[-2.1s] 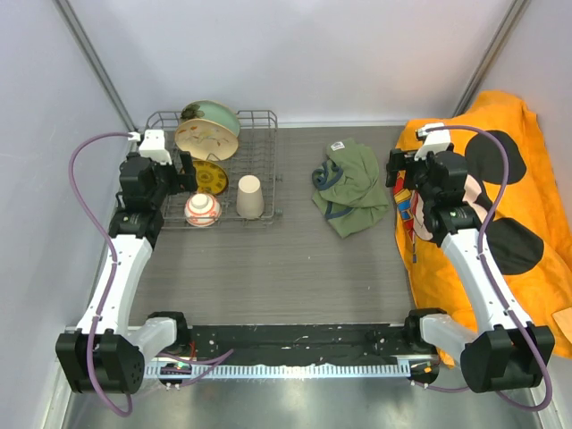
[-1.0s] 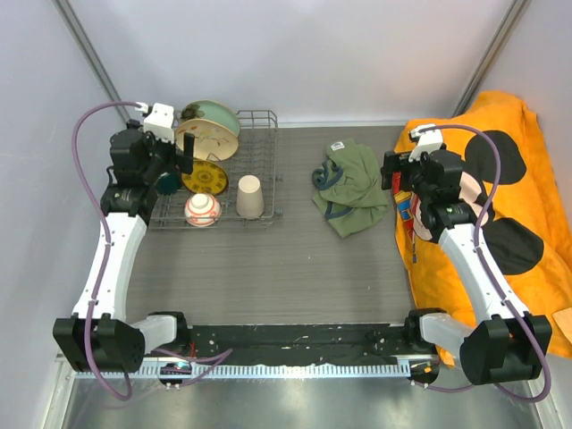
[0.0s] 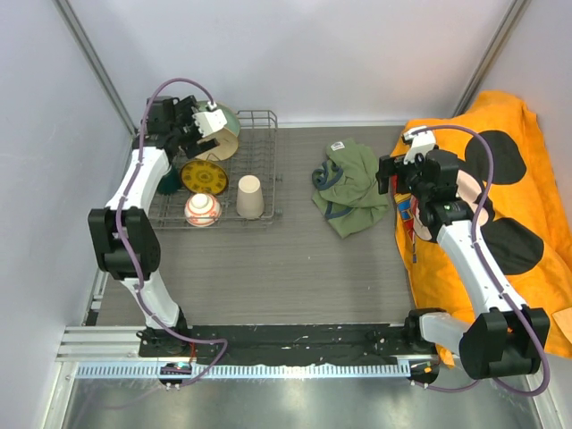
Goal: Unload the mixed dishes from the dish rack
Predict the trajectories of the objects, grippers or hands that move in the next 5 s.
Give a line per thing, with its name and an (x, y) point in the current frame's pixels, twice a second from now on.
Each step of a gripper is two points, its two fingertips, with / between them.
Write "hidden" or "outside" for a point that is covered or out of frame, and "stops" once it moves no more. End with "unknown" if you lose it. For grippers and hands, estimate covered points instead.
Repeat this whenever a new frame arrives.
cream plate with bird painting: (206, 139) (206, 139) (206, 140) (206, 140) (206, 140) (206, 139) (205, 138) (204, 130) (203, 129) (201, 164) (223, 222)
robot's left gripper: (187, 114)/(202, 142) (192, 106)/(201, 132) (197, 119)/(201, 137) (198, 121)/(199, 126) (197, 122)/(198, 126) (195, 125)/(196, 129) (195, 126)/(195, 129) (191, 115)/(192, 118) (181, 102)/(183, 104) (171, 138)/(174, 140) (199, 205)/(201, 206)

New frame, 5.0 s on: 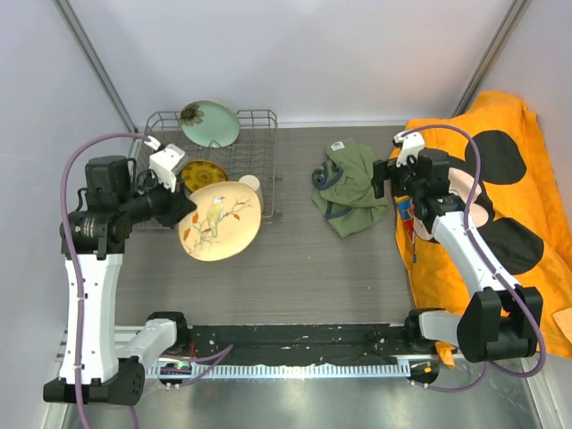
cream plate with bird painting: (220, 221) (260, 232) (287, 264) (294, 267) (300, 269) (306, 272) stops
beige cup: (249, 197) (249, 197) (249, 197) (249, 197) (249, 197) (249, 197) (249, 197) (249, 197) (247, 198) (240, 201) (237, 203)
white bowl with orange pattern: hidden (203, 210) (203, 210) (203, 210) (203, 210) (203, 210) (203, 210) (203, 210) (200, 210) (193, 209) (191, 209)
robot's left gripper: (194, 202)/(196, 204) (235, 210)/(236, 211) (270, 238)/(271, 239) (285, 248)/(286, 249) (291, 248)/(292, 249) (293, 247)/(294, 248) (292, 246)/(294, 248) (289, 246)/(292, 250) (286, 241)/(293, 250) (279, 214)/(289, 230) (260, 179)/(274, 197)

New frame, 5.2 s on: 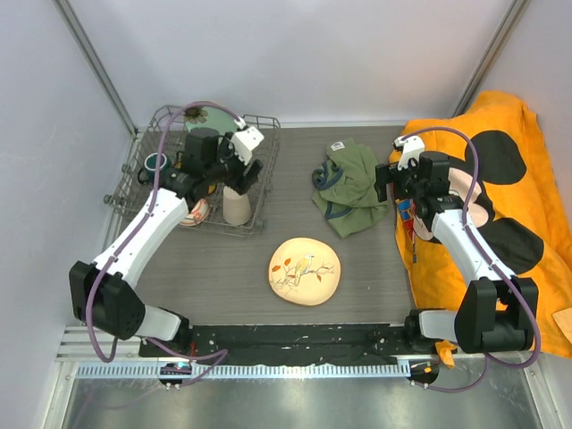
robot's left gripper: (242, 161)/(258, 178) (225, 109)/(236, 131) (228, 100)/(230, 121) (227, 105)/(223, 125) (223, 107)/(219, 121) (220, 108)/(219, 114) (218, 111)/(218, 116) (217, 115)/(217, 117) (216, 112)/(216, 114) (210, 104)/(210, 105) (205, 103)/(206, 105)
robot's right gripper: (377, 186)/(407, 177) (376, 187)/(405, 178) (375, 191)/(403, 182) (374, 193)/(402, 184) (375, 193)/(403, 184) (375, 194)/(403, 185) (375, 194)/(403, 185) (375, 194)/(403, 185) (375, 195)/(403, 186) (374, 194)/(402, 185) (370, 194)/(397, 185)

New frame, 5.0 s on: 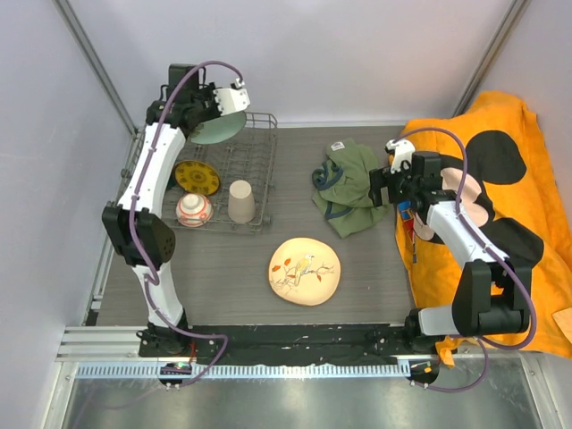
mint green plate with flower: (216, 124) (233, 132) (243, 145) (253, 158) (262, 171) (264, 176) (270, 183) (291, 201) (316, 231) (319, 252) (315, 253)
robot's left gripper: (205, 103)/(206, 105) (219, 112)/(220, 114) (231, 124)/(232, 126) (244, 146)/(245, 148) (245, 148)/(246, 150) (246, 151)/(247, 152) (240, 138)/(252, 155) (222, 128)/(247, 153) (219, 152)/(244, 175) (214, 167)/(240, 188) (215, 172)/(239, 193)
robot's right gripper: (370, 194)/(397, 185) (343, 168)/(369, 155) (319, 149)/(340, 134) (295, 162)/(311, 141) (281, 177)/(293, 158) (284, 175)/(285, 174) (290, 186)/(291, 184) (312, 193)/(314, 190) (336, 234)/(338, 232) (337, 252)/(339, 251) (332, 252)/(334, 251)

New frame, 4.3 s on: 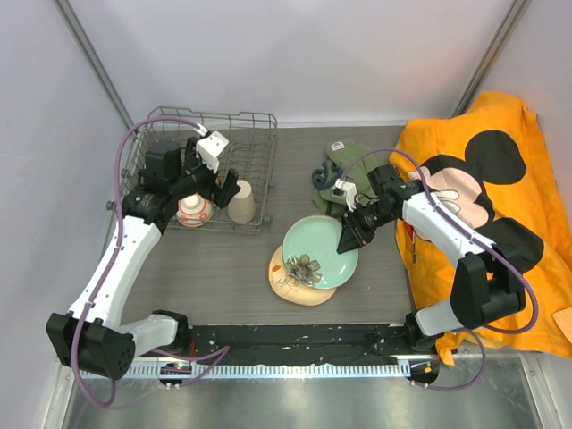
mint green plate with flower: (320, 252) (316, 253) (312, 254) (311, 254) (309, 258) (306, 265) (305, 270) stops
robot's left gripper: (215, 165)/(241, 187) (215, 170)/(239, 192) (215, 173)/(239, 194) (215, 173)/(239, 196) (214, 175)/(238, 197) (213, 175)/(237, 198) (204, 175)/(228, 198) (203, 155)/(216, 186) (203, 149)/(203, 180) (198, 144)/(196, 174) (202, 157)/(200, 174)
robot's right gripper: (339, 250)/(340, 248) (334, 253)/(336, 252) (326, 253)/(330, 249) (326, 254)/(334, 247) (325, 260)/(337, 248) (328, 267)/(340, 254) (328, 262)/(341, 248) (322, 242)/(338, 223) (323, 244)/(338, 224) stops

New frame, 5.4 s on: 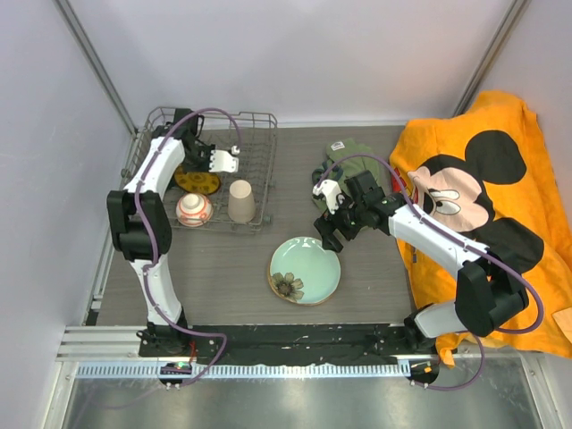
small yellow patterned plate: (197, 177) (196, 167) (204, 162) (235, 181) (255, 191) (268, 200) (272, 206) (286, 224) (302, 254) (303, 268) (303, 273)
robot's left gripper: (200, 168)/(200, 170) (198, 164)/(198, 165) (194, 145)/(194, 146) (224, 172)/(225, 173) (243, 178)/(243, 179) (258, 190)/(258, 191) (257, 190)/(261, 199) (240, 173)/(256, 203) (233, 181)/(250, 210) (231, 184)/(248, 213) (230, 186)/(247, 215)
robot's right gripper: (324, 247)/(339, 226) (324, 247)/(338, 226) (323, 246)/(338, 225) (306, 208)/(321, 187) (290, 204)/(302, 183) (281, 204)/(290, 188) (287, 196)/(287, 195) (300, 213)/(301, 212) (317, 246)/(317, 245) (314, 256)/(315, 255) (317, 266)/(323, 256)

